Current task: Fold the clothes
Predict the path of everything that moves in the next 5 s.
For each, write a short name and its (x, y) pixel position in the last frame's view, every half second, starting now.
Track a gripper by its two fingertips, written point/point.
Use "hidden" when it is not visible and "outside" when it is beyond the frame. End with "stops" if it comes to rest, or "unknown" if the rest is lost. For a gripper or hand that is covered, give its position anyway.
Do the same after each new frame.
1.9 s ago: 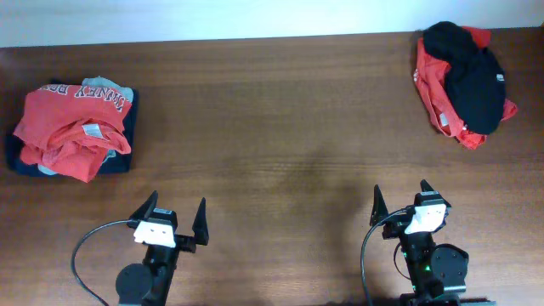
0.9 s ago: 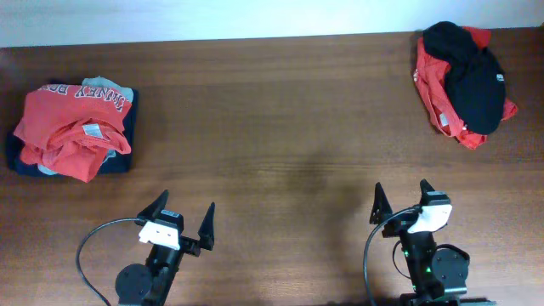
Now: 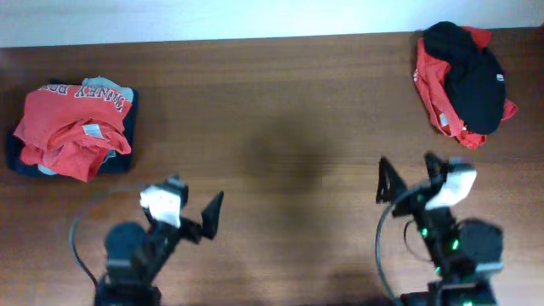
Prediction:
dark navy t-shirt: (469, 77) (469, 77) (469, 77) (469, 77) (469, 77) (469, 77) (478, 72) (487, 57) (414, 36) (367, 43) (337, 54)
robot's left gripper: (179, 178)/(220, 192) (188, 105)/(228, 116) (214, 107)/(246, 121) (219, 112)/(254, 128) (241, 125)/(273, 139) (244, 121)/(276, 135) (243, 120)/(276, 135) (236, 100)/(270, 114) (183, 87)/(225, 100) (177, 122)/(218, 131) (235, 121)/(268, 140)
robot's right gripper: (385, 155)/(428, 151) (376, 75)/(419, 76) (423, 46)/(469, 63) (493, 70)/(519, 102) (469, 89)/(491, 113) (465, 107)/(476, 118) (483, 102)/(483, 102) (542, 31)/outside (451, 1)/(452, 1) (374, 14)/(375, 14) (347, 22)/(348, 23)

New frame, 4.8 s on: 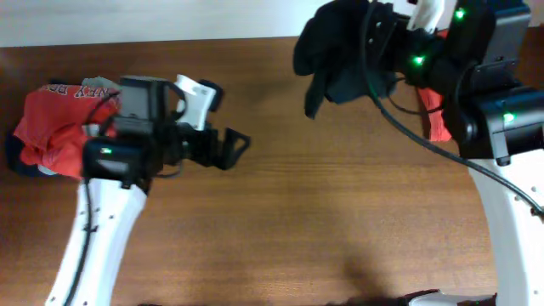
dark navy t-shirt: (343, 51) (326, 58) (311, 64) (304, 65) (300, 66) (289, 96) (257, 159) (255, 158) (253, 156) (252, 155) (233, 149)
robot's left gripper: (216, 125)/(252, 140) (245, 112)/(276, 134) (251, 107)/(281, 127) (257, 107)/(286, 126) (263, 113)/(275, 120) (252, 107)/(252, 107) (237, 94)/(237, 94) (223, 89)/(223, 89) (198, 84)/(198, 84) (197, 84)/(197, 84) (173, 82)/(173, 82)
robot's right gripper: (351, 21)/(351, 21) (340, 26)/(341, 27) (334, 29)/(335, 30) (321, 30)/(321, 30) (317, 32)/(317, 32) (336, 45)/(353, 45) (341, 82)/(385, 81) (323, 127)/(356, 115) (274, 158)/(299, 140) (251, 153)/(274, 140) (256, 151)/(273, 144)

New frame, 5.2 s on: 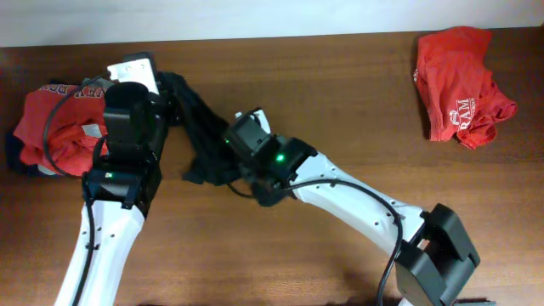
dark navy t-shirt: (226, 146) (228, 148) (229, 149) (226, 144) (223, 139) (236, 120) (249, 111) (262, 90) (265, 110) (266, 119) (268, 122)
robot's left gripper: (160, 82)/(160, 82) (160, 82)/(160, 82) (161, 85)/(161, 85) (158, 84)/(158, 84) (157, 84)/(157, 84) (154, 86)/(154, 86) (156, 87)/(156, 87) (147, 65)/(147, 65) (147, 87)/(147, 87) (145, 90)/(145, 90) (131, 107)/(131, 107)
robot's right gripper: (249, 155)/(266, 148) (230, 166)/(246, 158) (218, 168)/(233, 160) (233, 152)/(249, 145) (256, 136)/(256, 136) (301, 92)/(301, 92) (345, 71)/(345, 71) (387, 37)/(388, 37) (395, 66)/(395, 66) (393, 73)/(394, 73) (418, 96)/(419, 96)

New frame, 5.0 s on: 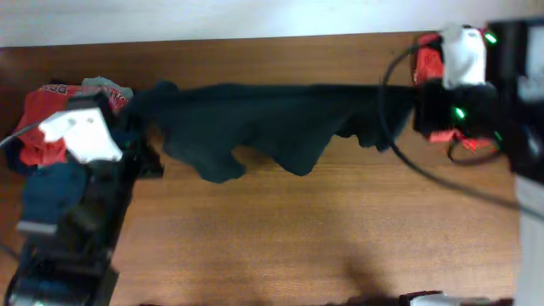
dark navy t-shirt: (268, 122) (294, 161) (291, 143) (285, 139) (282, 142) (279, 144) (279, 144) (279, 144) (279, 143) (284, 133) (287, 130)
robot's left gripper: (131, 107)/(131, 107) (146, 123)/(146, 123) (176, 95)/(176, 95) (193, 94)/(193, 94) (172, 90)/(187, 86) (169, 101)/(201, 96) stops
robot's right gripper: (418, 96)/(419, 96) (430, 110)/(431, 110) (381, 73)/(382, 73) (354, 75)/(355, 75) (350, 65)/(379, 67) (340, 85)/(367, 88) (319, 94)/(341, 95) (327, 101)/(340, 102) (337, 94)/(337, 94) (362, 48)/(363, 48) (346, 48)/(380, 55)

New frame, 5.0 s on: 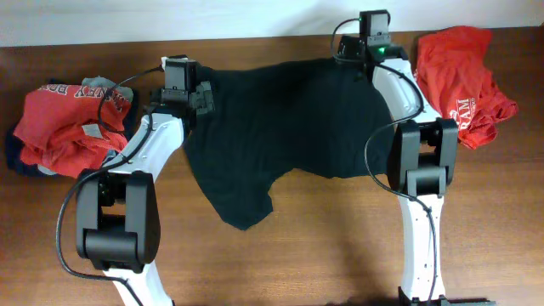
robot's left gripper: (166, 98)/(201, 93) (170, 110)/(206, 105) (146, 117)/(190, 108) (150, 164)/(193, 151) (167, 181)/(206, 168) (184, 195)/(215, 183) (192, 194)/(219, 182) (200, 198)/(223, 188) (208, 218)/(228, 213) (218, 214)/(241, 215) (231, 215)/(254, 221)
robot's right gripper: (346, 48)/(380, 55) (361, 69)/(399, 76) (385, 83)/(431, 93) (398, 113)/(448, 125) (378, 144)/(421, 156) (371, 162)/(408, 175) (383, 160)/(417, 176) stops

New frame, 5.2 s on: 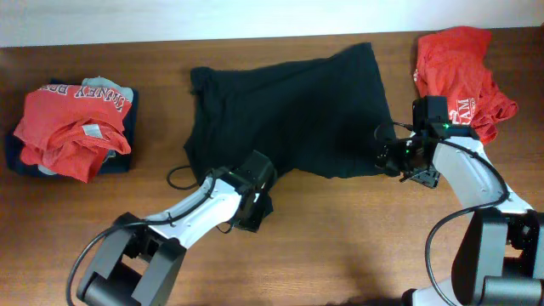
dark navy t-shirt: (287, 128) (287, 128) (287, 128) (292, 130) (300, 134) (303, 139) (302, 139) (304, 136) (305, 133) stops
robot's left gripper: (235, 218)/(253, 224) (245, 221)/(245, 221) (245, 221)/(245, 221) (235, 216)/(235, 216) (215, 196)/(215, 196) (201, 186)/(201, 186) (207, 170)/(207, 170) (210, 148)/(210, 148) (215, 134)/(215, 134) (219, 118)/(219, 118) (218, 113)/(218, 113)
robot's right gripper: (382, 162)/(416, 176) (382, 155)/(414, 169) (379, 167)/(406, 178) (391, 179)/(392, 179) (397, 190)/(398, 190) (398, 197)/(398, 197) (397, 184)/(398, 185) (392, 170)/(392, 170) (388, 161)/(388, 161) (388, 147)/(389, 147) (385, 141)/(386, 142)

